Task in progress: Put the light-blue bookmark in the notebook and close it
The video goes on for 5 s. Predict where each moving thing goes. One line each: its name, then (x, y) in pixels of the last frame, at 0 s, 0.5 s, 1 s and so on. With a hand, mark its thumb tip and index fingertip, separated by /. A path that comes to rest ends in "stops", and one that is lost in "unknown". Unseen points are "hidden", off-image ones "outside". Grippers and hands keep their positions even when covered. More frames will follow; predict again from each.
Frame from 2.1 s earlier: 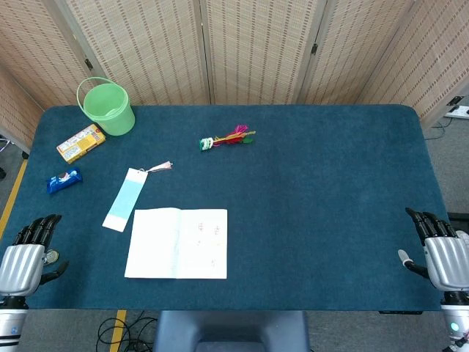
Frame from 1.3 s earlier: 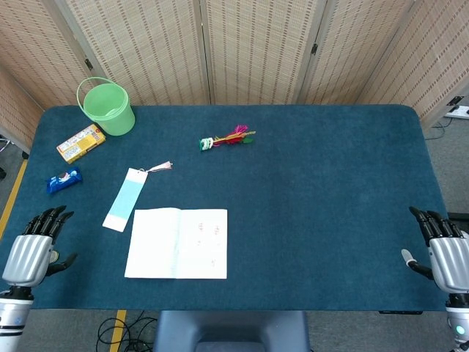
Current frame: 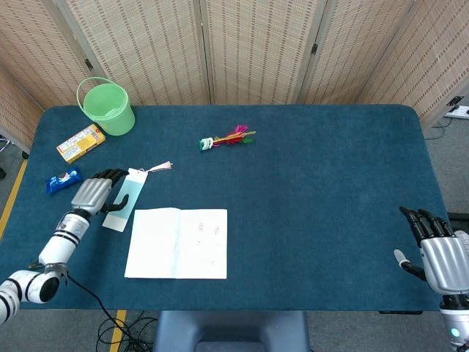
light-blue bookmark with tassel: (125, 199) (125, 199) (125, 199) (125, 199) (128, 200) (139, 205) stops
left robot hand: (127, 195)/(128, 173) (119, 188)/(116, 178) (120, 186)/(115, 178) (126, 185)/(119, 177) (135, 188)/(128, 179) (152, 194)/(147, 183) (158, 204)/(160, 179) (142, 221)/(154, 186) (132, 235)/(147, 198) (124, 233)/(138, 196) (119, 228)/(133, 194)

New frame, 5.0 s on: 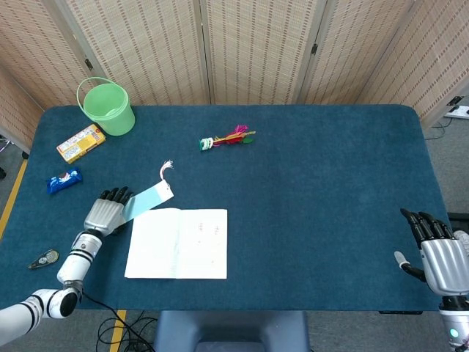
light-blue bookmark with tassel: (140, 204) (139, 201) (139, 199) (139, 199) (139, 199) (139, 199) (140, 198) (142, 196) (143, 193) (160, 198) (188, 227)
left robot hand: (119, 228)/(133, 194) (121, 220)/(130, 184) (128, 210)/(134, 172) (126, 217)/(134, 183) (119, 220)/(128, 188) (118, 219)/(126, 189) (119, 216)/(127, 188) (120, 215)/(129, 186) (120, 213)/(129, 183) (135, 211)/(146, 186) (163, 229)/(177, 209)

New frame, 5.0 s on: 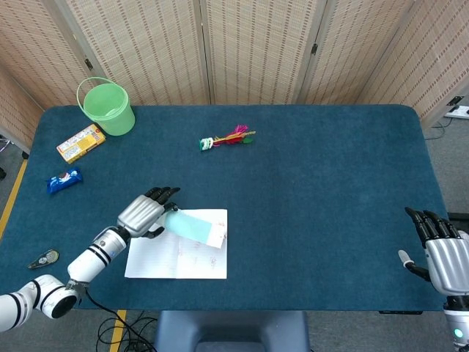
light-blue bookmark with tassel: (188, 227) (203, 263) (205, 281) (202, 262) (201, 246) (199, 236) stops
left robot hand: (163, 229)/(177, 209) (177, 256)/(196, 240) (179, 269)/(200, 255) (178, 252)/(198, 239) (177, 238)/(197, 224) (172, 232)/(196, 214) (180, 234)/(200, 219) (202, 244)/(214, 231) (212, 248)/(220, 235) (213, 252)/(220, 239) (208, 258)/(215, 245)
right robot hand: (400, 252)/(406, 208) (401, 253)/(407, 209) (402, 255)/(408, 211) (403, 255)/(409, 212) (404, 255)/(410, 212) (404, 256)/(410, 213) (404, 257)/(410, 213) (406, 258)/(413, 215) stops

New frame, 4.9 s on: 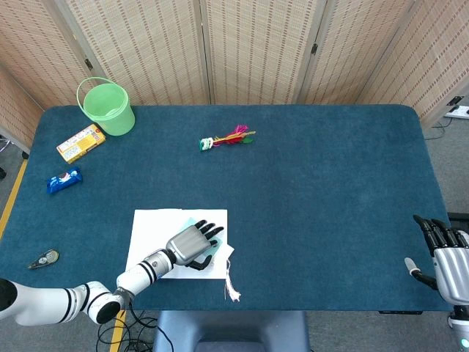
left robot hand: (210, 257)/(217, 243) (199, 263)/(206, 250) (184, 248)/(190, 235) (168, 247)/(174, 234) (174, 249)/(181, 236) (182, 242)/(189, 229) (199, 245)/(207, 232) (218, 258)/(226, 244) (220, 259)/(228, 244) (215, 260)/(223, 246) (206, 264)/(214, 250)
right robot hand: (407, 259)/(414, 216) (407, 260)/(415, 216) (408, 260)/(416, 217) (404, 260)/(410, 217) (406, 261)/(414, 218) (408, 262)/(416, 218) (411, 262)/(419, 218) stops

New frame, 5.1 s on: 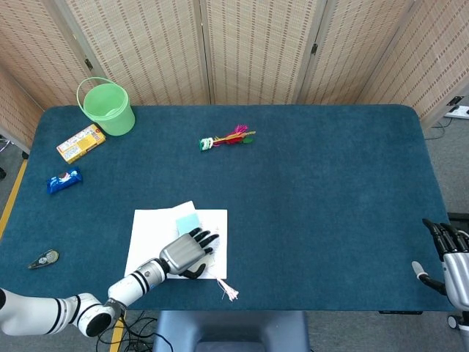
left robot hand: (204, 265)/(213, 251) (192, 260)/(199, 246) (202, 261)/(209, 248) (206, 264)/(213, 251) (204, 265)/(212, 251) (194, 265)/(201, 251) (191, 265)/(198, 252) (184, 244)/(189, 231) (183, 226)/(187, 213) (183, 209)/(186, 197) (184, 207)/(186, 196)

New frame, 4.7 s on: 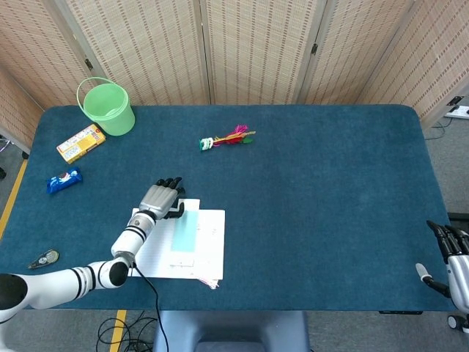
light-blue bookmark with tassel: (185, 232) (186, 234) (187, 237) (186, 240) stops
left robot hand: (182, 204)/(184, 193) (185, 209)/(187, 198) (185, 213)/(187, 202) (183, 215)/(186, 205) (183, 216)/(186, 205) (168, 216)/(176, 198) (144, 227)/(156, 199) (119, 248)/(136, 217) (114, 268)/(136, 236) (119, 277)/(138, 245) (127, 277)/(147, 243)
right robot hand: (418, 265)/(427, 221) (418, 265)/(427, 221) (417, 265)/(427, 221) (417, 265)/(426, 222) (417, 265)/(426, 222) (417, 264)/(427, 220) (415, 262)/(423, 218) (412, 262)/(418, 218) (408, 263)/(414, 218) (407, 264)/(412, 220) (410, 266)/(417, 222)

